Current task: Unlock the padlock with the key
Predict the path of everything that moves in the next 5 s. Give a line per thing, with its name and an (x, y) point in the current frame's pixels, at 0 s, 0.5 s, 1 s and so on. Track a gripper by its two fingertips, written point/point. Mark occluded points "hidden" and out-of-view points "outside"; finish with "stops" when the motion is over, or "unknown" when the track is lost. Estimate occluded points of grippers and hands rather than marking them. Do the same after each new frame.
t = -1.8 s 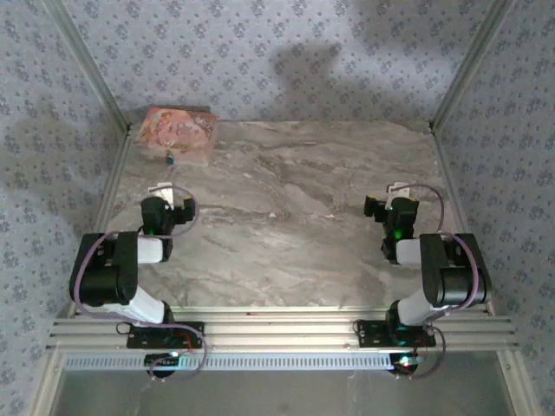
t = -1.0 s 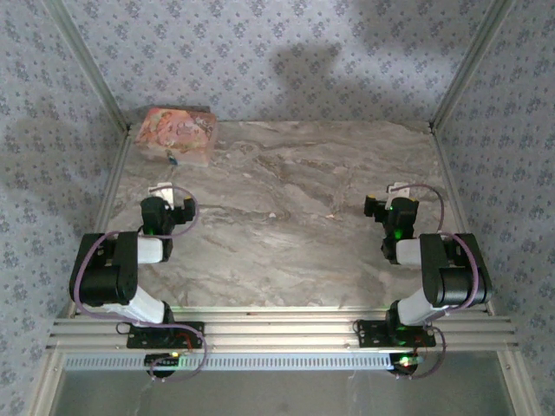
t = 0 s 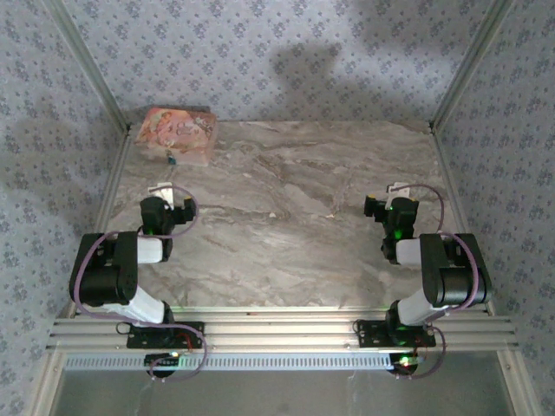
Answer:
pink illustrated box: (176, 136) (176, 136) (178, 137) (186, 144) (208, 158) (252, 185) (261, 191) (260, 190) (254, 187) stops
small blue padlock: (172, 159) (171, 160) (173, 162) (184, 168) (211, 183) (263, 211) (274, 217) (273, 217) (258, 213) (251, 211) (253, 211)
robot's left gripper: (159, 200)/(187, 198) (156, 177)/(185, 173) (169, 134)/(185, 127) (185, 143)/(200, 138) (220, 162)/(236, 159) (265, 192)/(283, 194) (204, 242)/(224, 240) (213, 246)/(232, 241) (217, 225)/(232, 217) (221, 218)/(235, 210) (205, 213)/(221, 205)
robot's right gripper: (374, 196)/(404, 199) (375, 183)/(406, 186) (350, 176)/(380, 181) (331, 187)/(361, 191) (333, 195)/(364, 200) (341, 219)/(369, 229) (311, 195)/(340, 200) (287, 182)/(305, 184) (282, 188)/(296, 190) (277, 190)/(292, 192) (281, 190)/(297, 193)

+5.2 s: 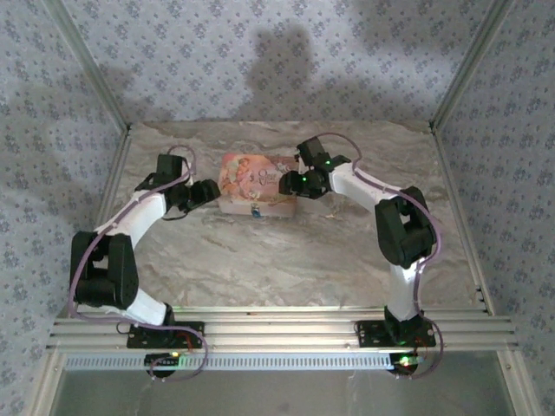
small blue padlock: (256, 211) (265, 213) (267, 213) hidden hidden hidden hidden hidden hidden (253, 215) (256, 216)
small silver key: (330, 217) (330, 217) (330, 217) (330, 217) (330, 217) (330, 217) (331, 217) hidden hidden hidden (280, 207)
robot's left gripper: (202, 202)/(217, 194) (227, 198)/(241, 191) (218, 189)/(236, 184) (273, 203)/(292, 207) (264, 230)/(284, 235) (258, 228)/(279, 234) (249, 231)/(270, 237) (240, 231)/(262, 236) (224, 226)/(246, 227) (229, 214)/(248, 214) (246, 211)/(258, 220)
robot's right gripper: (284, 190)/(299, 193) (292, 191)/(308, 193) (321, 183)/(340, 187) (348, 227)/(363, 231) (331, 215)/(344, 218) (327, 214)/(338, 218) (330, 216)/(338, 217) (329, 217)/(329, 217) (316, 211)/(316, 211) (299, 203)/(299, 203) (279, 202)/(279, 202)

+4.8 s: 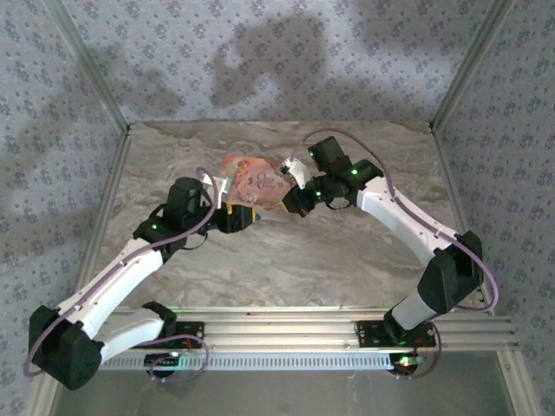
robot's left gripper: (240, 209)/(254, 212) (255, 205)/(265, 218) (266, 201)/(273, 213) (270, 201)/(274, 209) (271, 207)/(272, 207) (276, 211)/(276, 211) stops

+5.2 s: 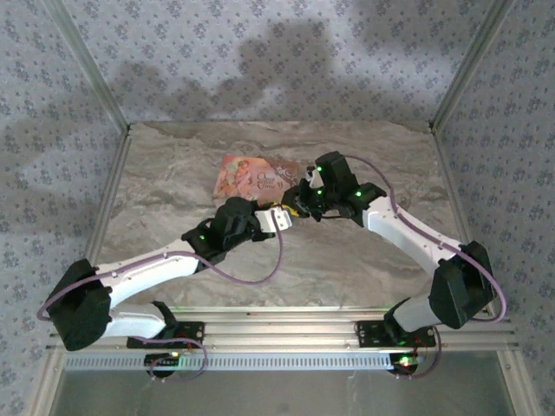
small silver key: hidden hidden (297, 195) (289, 185) (279, 183) (273, 186) (267, 192) (269, 201) (268, 205) (266, 206) (262, 207)
robot's left gripper: (279, 208)/(279, 208) (273, 200)/(278, 212) (241, 190)/(257, 203) (258, 191)/(264, 186) (274, 186)/(278, 180) (275, 182)/(275, 182) (262, 182)/(262, 182) (270, 195)/(270, 196) (272, 201)/(272, 201) (270, 199)/(272, 202) (255, 194)/(262, 197)
robot's right gripper: (280, 204)/(282, 206) (280, 206)/(280, 206) (299, 197)/(299, 197) (292, 181)/(292, 181) (282, 183)/(282, 183) (279, 185)/(279, 185) (296, 191)/(304, 190) (275, 211)/(281, 204) (267, 211)/(268, 209) (264, 212)/(264, 212) (264, 207)/(264, 207)

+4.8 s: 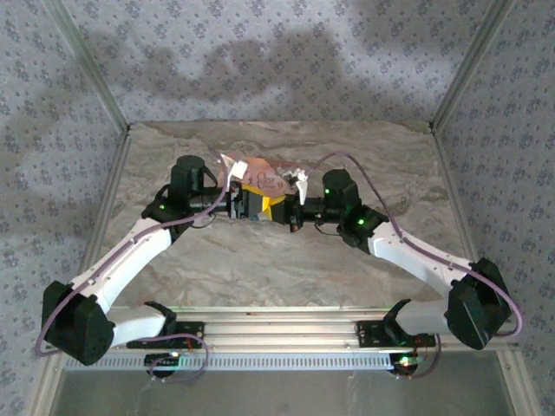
small silver key: (265, 206) (258, 207) (258, 207) (257, 207) (257, 207) (267, 208) (269, 211) (260, 213) (254, 215) (254, 212) (257, 206)
robot's left gripper: (264, 195)/(270, 200) (248, 194)/(254, 195) (252, 195)/(256, 196) (258, 195)/(261, 196) (260, 196)/(260, 196) (255, 198)/(255, 198) (251, 200)/(252, 200) (257, 201)/(257, 201) (259, 204)/(259, 204) (260, 203)/(260, 203) (247, 189)/(253, 193)
robot's right gripper: (264, 209)/(264, 209) (263, 206)/(263, 206) (262, 205)/(262, 205) (261, 207)/(261, 207) (261, 207)/(261, 207) (267, 211)/(273, 206) (271, 212)/(278, 207) (261, 216)/(265, 211) (258, 217)/(259, 215) (256, 216)/(256, 216) (262, 207)/(262, 207)

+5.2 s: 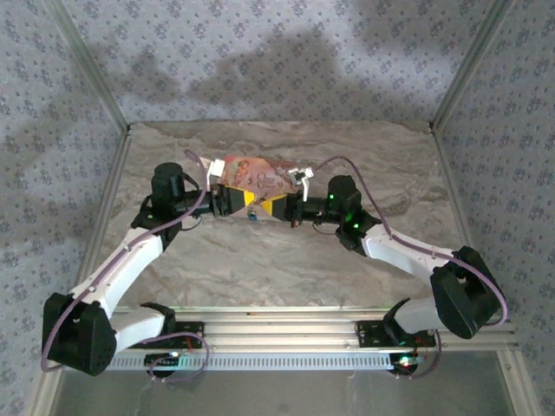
robot's left gripper: (249, 194)/(253, 196) (258, 197)/(260, 198) (261, 199)/(261, 199) (260, 202)/(261, 202) (262, 204)/(262, 205) (262, 206)/(263, 208) (262, 206)/(262, 206) (258, 206)/(258, 206) (258, 208)/(258, 208) (257, 208)/(257, 208) (252, 204)/(255, 208)
robot's right gripper: (263, 205)/(263, 205) (263, 204)/(263, 204) (262, 207)/(262, 207) (261, 211)/(261, 211) (261, 212)/(261, 212) (261, 213)/(261, 213) (261, 213)/(261, 213) (275, 200)/(280, 195) (260, 200)/(263, 198) (255, 199)/(255, 199) (255, 200)/(255, 200)

